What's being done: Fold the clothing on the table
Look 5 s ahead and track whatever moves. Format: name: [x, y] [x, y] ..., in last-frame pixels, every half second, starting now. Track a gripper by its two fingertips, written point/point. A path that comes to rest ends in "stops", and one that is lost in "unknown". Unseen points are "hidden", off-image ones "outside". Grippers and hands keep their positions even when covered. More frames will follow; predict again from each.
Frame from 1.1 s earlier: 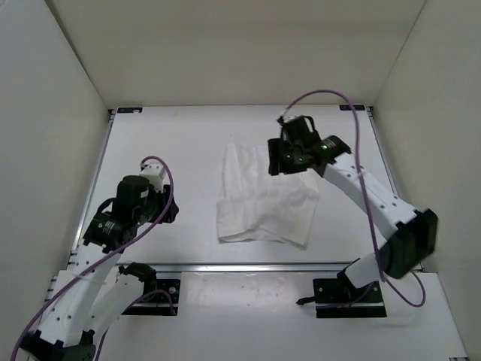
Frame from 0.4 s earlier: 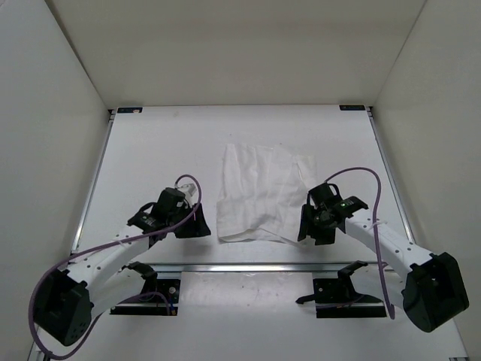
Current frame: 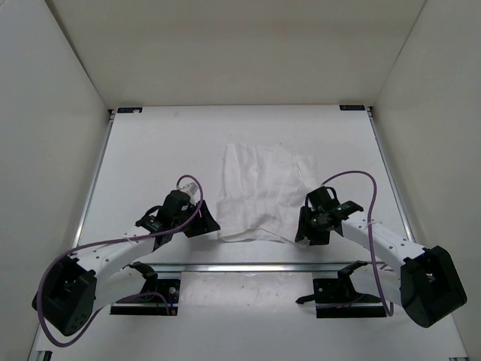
white pleated skirt: [265, 195] [265, 195] [265, 162] [251, 186] [245, 121] [238, 168] [247, 196] [249, 205] [250, 198] [254, 190] [254, 190]
left gripper: [207, 232]/[220, 228] [220, 236]/[222, 233] [217, 149]/[218, 145] [195, 142]/[197, 139] [192, 122]/[194, 119] [200, 208]/[201, 205] [201, 232]/[203, 229] [200, 231]/[202, 228] [201, 186]/[207, 181] [194, 171]/[202, 163] [200, 214]/[210, 206]
right gripper: [295, 241]/[310, 244] [297, 241]/[301, 243] [295, 153]/[298, 157] [298, 135]/[300, 139] [289, 111]/[291, 115] [282, 187]/[285, 190] [290, 232]/[293, 235] [297, 233]/[300, 236] [291, 185]/[299, 189] [294, 161]/[307, 171] [299, 186]/[314, 199]

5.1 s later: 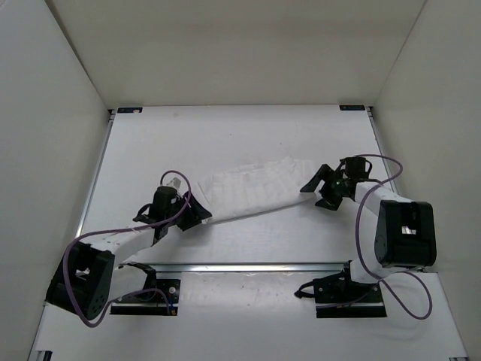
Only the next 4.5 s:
white pleated skirt: [254, 190] [257, 189] [251, 184] [237, 187] [235, 189] [235, 188] [234, 189] stops
left gripper: [201, 223]/[212, 215] [213, 214]/[215, 211] [214, 211]/[216, 209] [215, 211]/[217, 208] [215, 211]/[217, 208] [215, 211]/[217, 208] [207, 209]/[209, 206] [199, 207]/[201, 204] [190, 210]/[192, 207] [189, 213]/[191, 210]
right gripper: [300, 191]/[315, 205] [304, 193]/[310, 198] [294, 165]/[297, 168] [231, 191]/[234, 192] [224, 203]/[227, 204] [223, 192]/[226, 194] [219, 188]/[222, 190] [215, 185]/[218, 187] [223, 191]/[226, 193] [234, 177]/[238, 179]

